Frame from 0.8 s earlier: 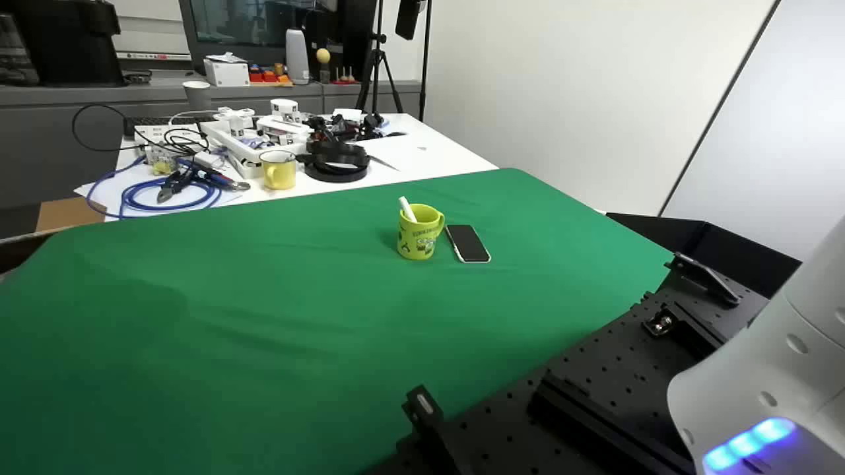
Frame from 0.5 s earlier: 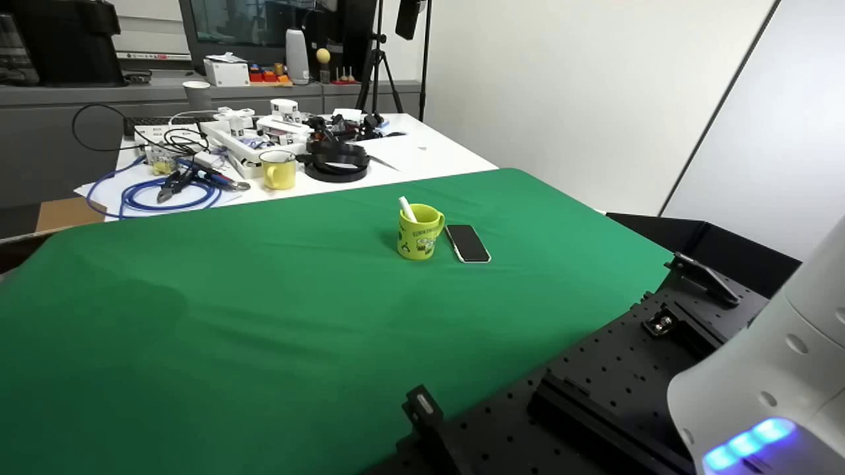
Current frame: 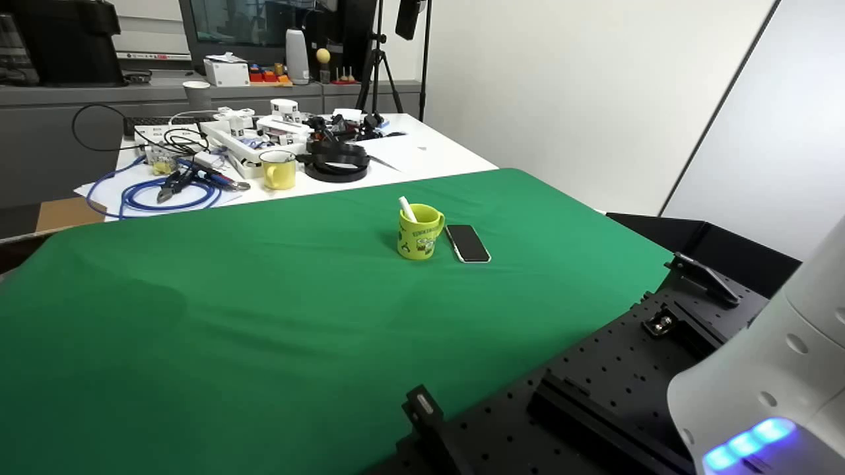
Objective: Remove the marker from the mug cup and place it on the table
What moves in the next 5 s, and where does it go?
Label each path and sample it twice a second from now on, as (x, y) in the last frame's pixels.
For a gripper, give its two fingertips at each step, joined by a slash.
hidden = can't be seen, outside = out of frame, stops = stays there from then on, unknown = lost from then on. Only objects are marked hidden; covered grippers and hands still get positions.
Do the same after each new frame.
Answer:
black two-finger gripper: (408, 38)/(400, 33) (408, 39)/(400, 34) (430, 54)/(415, 47) (453, 70)/(432, 60) (437, 79)/(417, 65) (436, 80)/(416, 65) (426, 92)/(418, 80) (416, 104)/(421, 97) (406, 118)/(420, 113) (398, 135)/(411, 128) (394, 151)/(409, 143)

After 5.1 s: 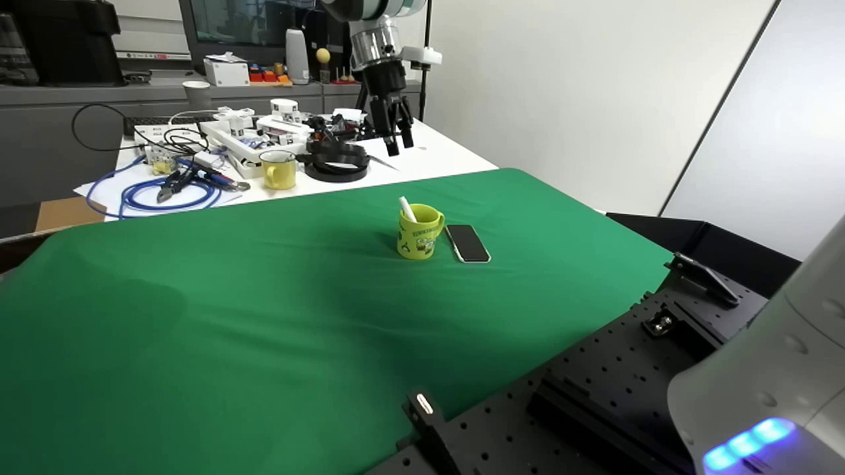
white marker with blue cap: (415, 224) (415, 224) (415, 224) (415, 224) (413, 223) (405, 200) (399, 175) (397, 203) (394, 240) (389, 269) (374, 270)
black two-finger gripper: (393, 154)/(409, 146) (395, 199)/(415, 187) (397, 208)/(416, 199) (402, 205)/(410, 200) (402, 202)/(408, 199) (394, 177)/(401, 174) (388, 150)/(394, 147) (382, 179)/(389, 176) (376, 217)/(383, 212) (368, 248)/(375, 243) (350, 257)/(357, 251)

